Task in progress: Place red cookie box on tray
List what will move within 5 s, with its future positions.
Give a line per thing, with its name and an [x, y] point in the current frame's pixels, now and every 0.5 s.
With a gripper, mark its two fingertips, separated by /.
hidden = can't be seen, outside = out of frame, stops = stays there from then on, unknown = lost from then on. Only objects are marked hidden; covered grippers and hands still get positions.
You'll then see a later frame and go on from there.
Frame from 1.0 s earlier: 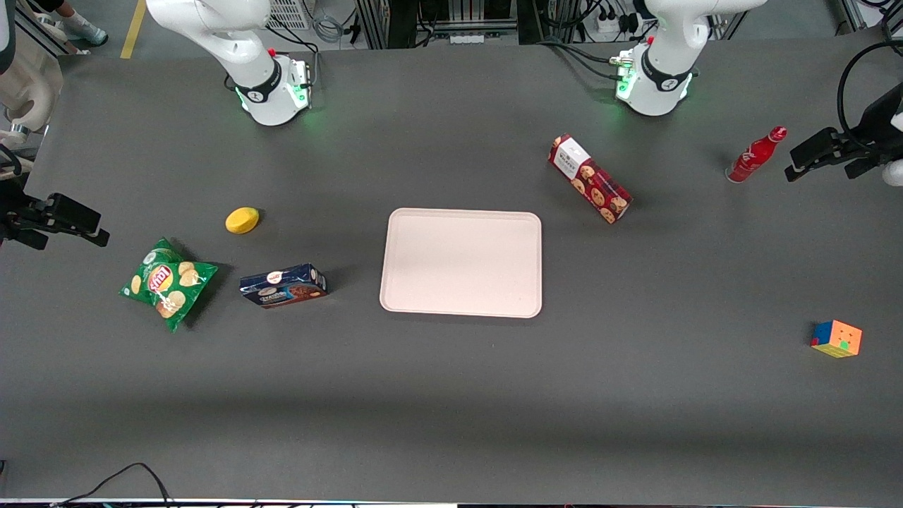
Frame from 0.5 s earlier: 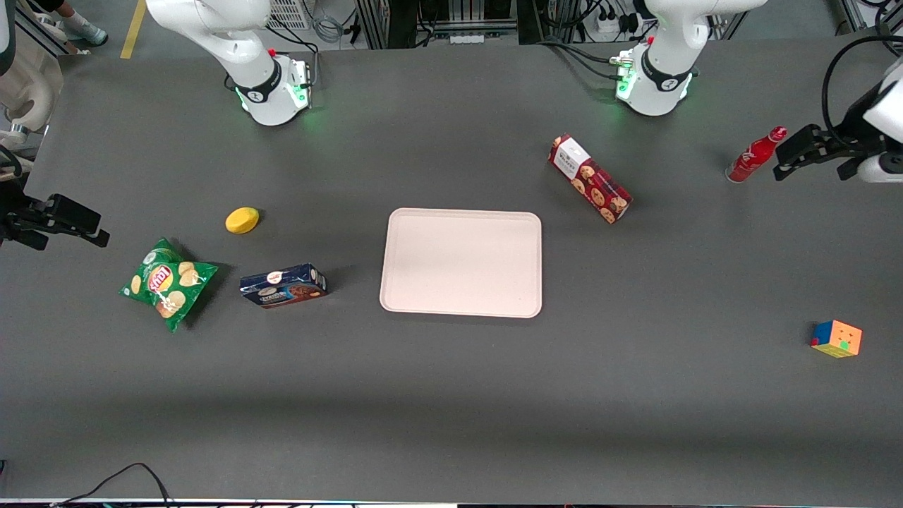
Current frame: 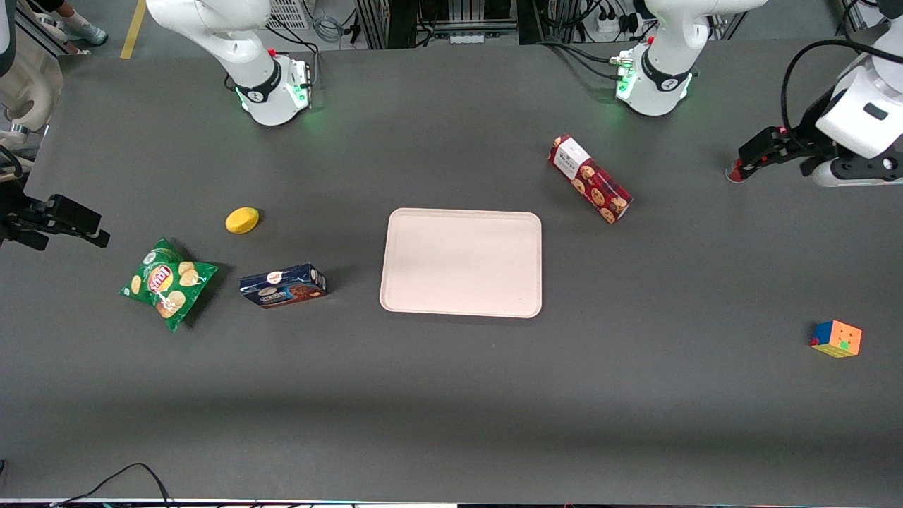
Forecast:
red cookie box: [590, 179] [590, 179] [590, 179] [590, 179] [590, 179] [590, 179] [587, 181] [589, 190] [592, 201] [586, 214] [548, 240]
right gripper: [738, 172]/[741, 154] [670, 182]/[667, 169] [642, 195]/[642, 183] [612, 191]/[619, 179] [583, 186]/[597, 175] [576, 189]/[596, 176] [580, 186]/[593, 178] [580, 194]/[595, 187] [581, 202]/[598, 196] [574, 215]/[592, 210] [536, 245]/[556, 243]

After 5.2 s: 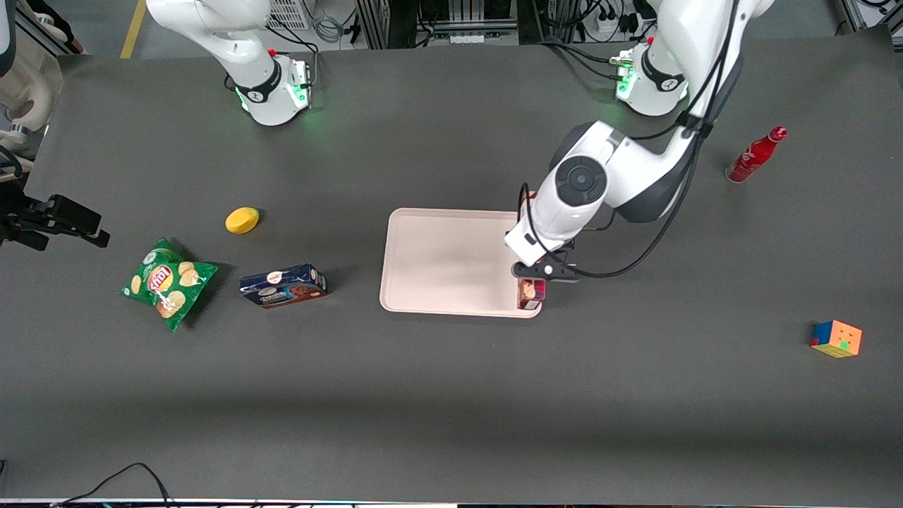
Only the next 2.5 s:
right gripper: [519, 258]/[540, 258] [513, 264]/[533, 264] [512, 265]/[535, 265] [511, 266]/[536, 266] [510, 267]/[539, 267] [575, 261]/[601, 263]

